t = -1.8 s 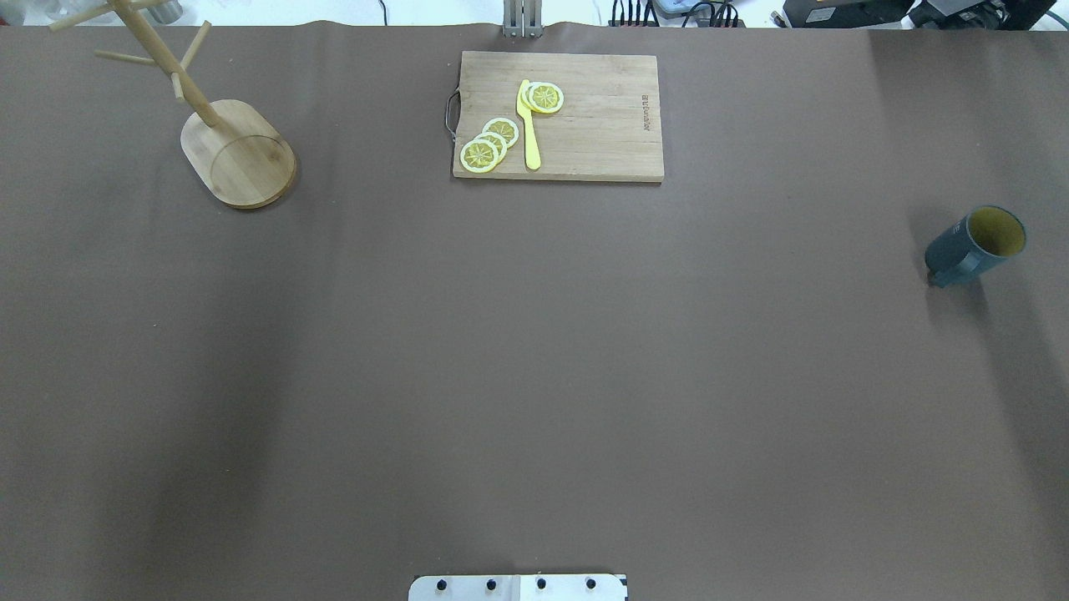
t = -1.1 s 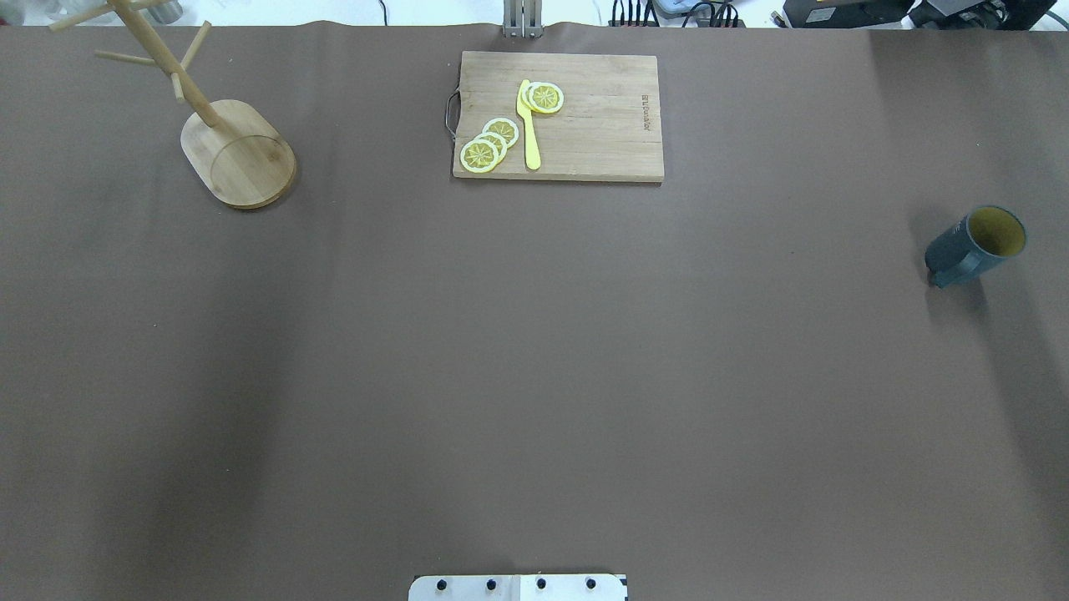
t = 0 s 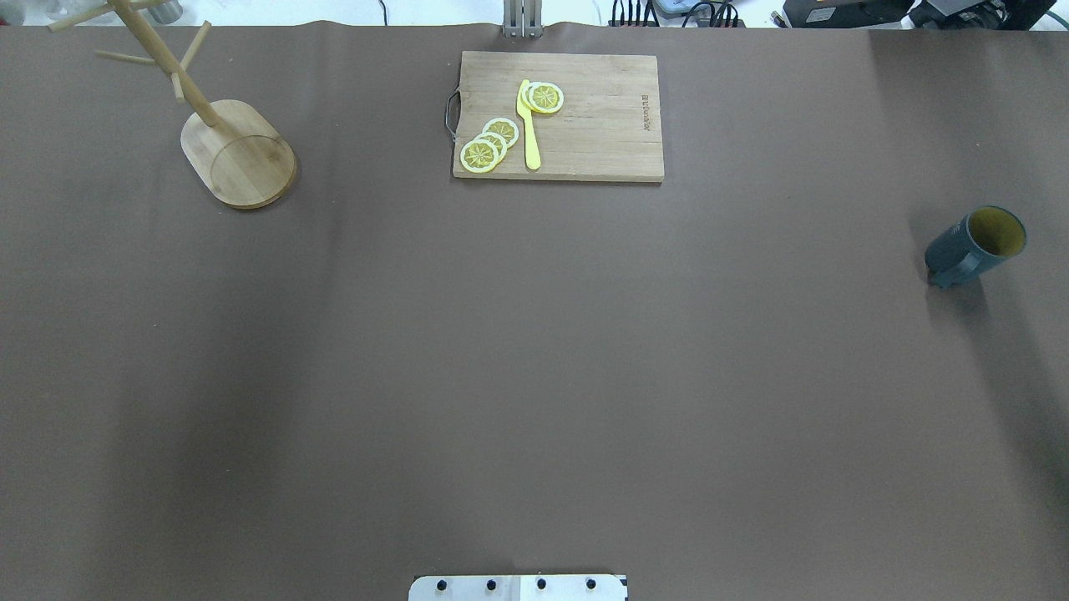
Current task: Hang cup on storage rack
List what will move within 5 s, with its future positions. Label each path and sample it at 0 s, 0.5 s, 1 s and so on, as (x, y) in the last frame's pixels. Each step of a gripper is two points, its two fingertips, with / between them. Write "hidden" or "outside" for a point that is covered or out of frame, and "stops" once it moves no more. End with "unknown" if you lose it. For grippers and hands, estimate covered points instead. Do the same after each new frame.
blue mug: (974, 245) (974, 245) (974, 245) (974, 245) (974, 245) (970, 241) (954, 224) (824, 196) (684, 195) (588, 236) hidden
robot's right gripper: outside outside (1051, 229)/outside (1006, 210)/(1061, 203) (986, 225)/(1036, 217) (993, 223)/(1003, 221) (981, 202)/(983, 202) (877, 174)/(880, 174) (709, 187)/(712, 187) (611, 244)/(613, 245) (553, 287)/(555, 289)

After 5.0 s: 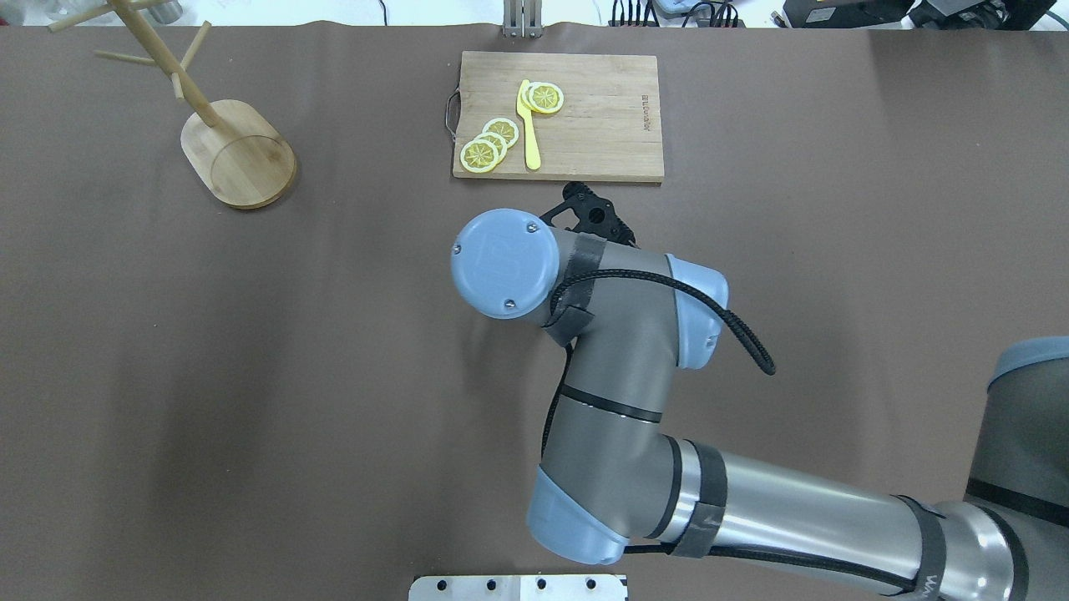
robot's left gripper: outside outside outside outside outside (56, 164)/(105, 194) (211, 195)/(259, 224) (330, 235)/(377, 265) (402, 247)/(444, 274) (429, 264)/(464, 295) (432, 267)/(462, 297)
robot's right gripper: (549, 288)/(551, 290) (515, 291)/(517, 293) (506, 267)/(537, 298) (556, 211)/(613, 247) (683, 163)/(749, 179) (837, 143)/(909, 139) (1010, 155)/outside outside outside stops

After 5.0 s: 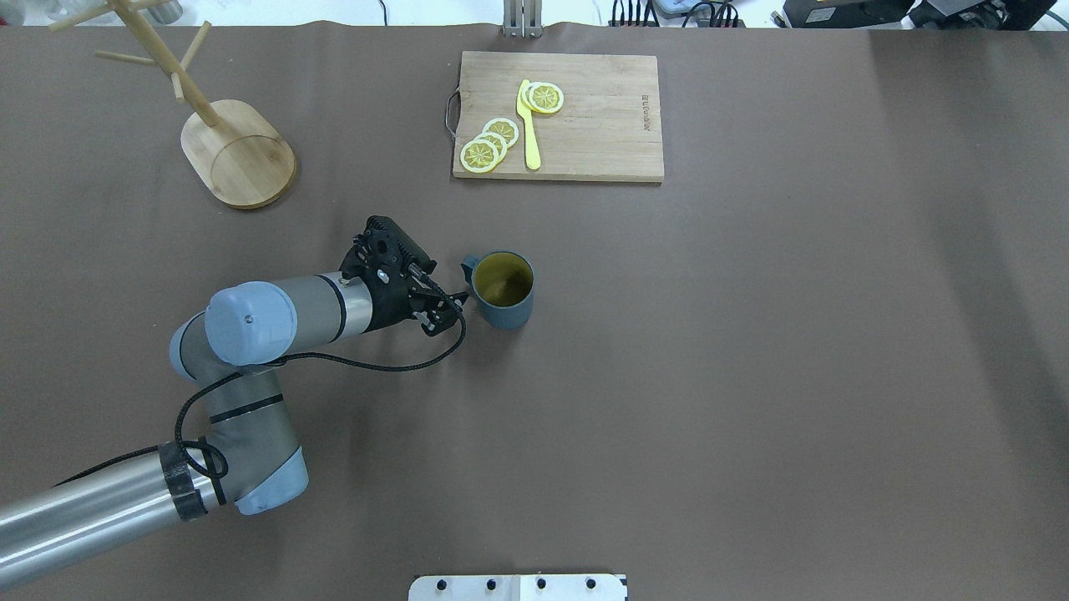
blue mug: (501, 289) (501, 289) (501, 289) (501, 289) (501, 289) (501, 289) (504, 284) (502, 249) (488, 192) (461, 132) (420, 93)
robot's left gripper: (433, 268)/(462, 297) (438, 268)/(463, 293) (447, 268)/(468, 289) (455, 267)/(473, 285) (461, 270)/(473, 281) (465, 269)/(476, 279) (472, 272)/(474, 274) (473, 251)/(475, 252) (457, 210)/(459, 210) (442, 173)/(444, 172) (400, 140)/(401, 137)

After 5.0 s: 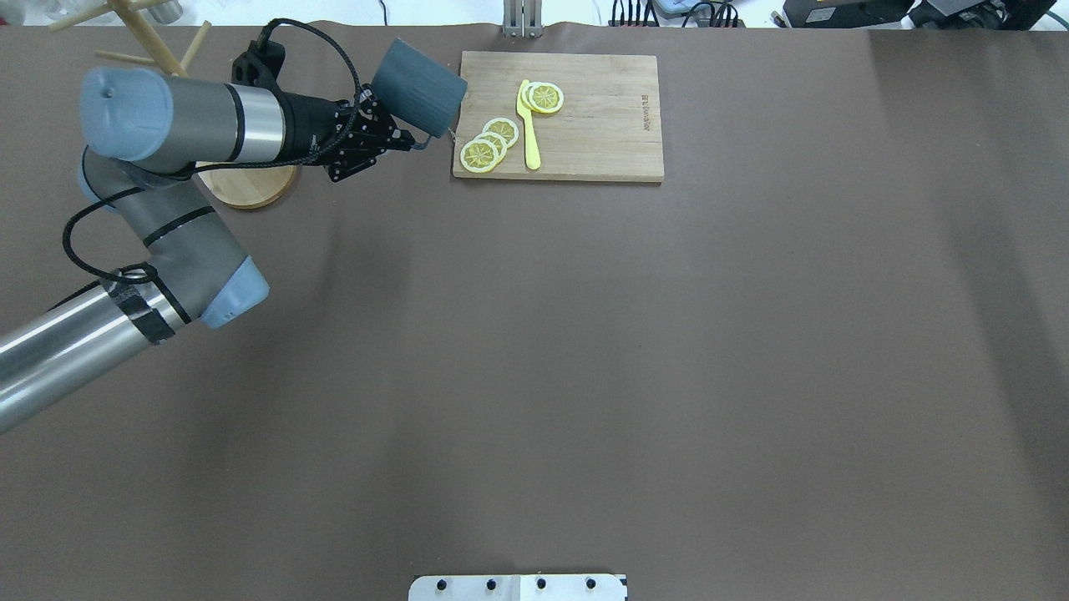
blue mug: (418, 90) (377, 68) (325, 26) (259, 7) (221, 0) (208, 0) (193, 3) (179, 10) (178, 11) (181, 15) (181, 18)
robot's left gripper: (398, 139)/(399, 136) (383, 129)/(383, 126) (345, 74)/(344, 71) (299, 31)/(298, 28) (268, 32)/(266, 29) (256, 39)/(254, 36) (238, 44)/(237, 41) (226, 54)/(224, 51) (223, 58)/(220, 53) (231, 88)/(197, 33) (217, 106)/(175, 39)

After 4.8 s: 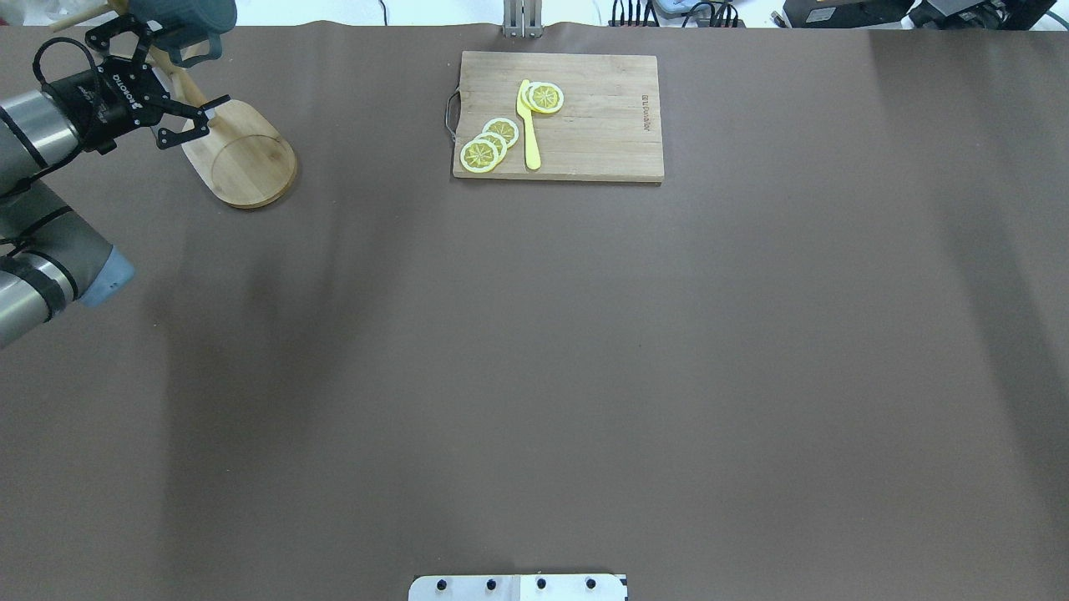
robot's left gripper: (227, 97)/(187, 32) (204, 114)/(159, 44) (197, 153)/(159, 79) (167, 164)/(143, 133) (138, 151)/(145, 167) (70, 134)/(94, 177) outside/(19, 136) outside outside outside outside

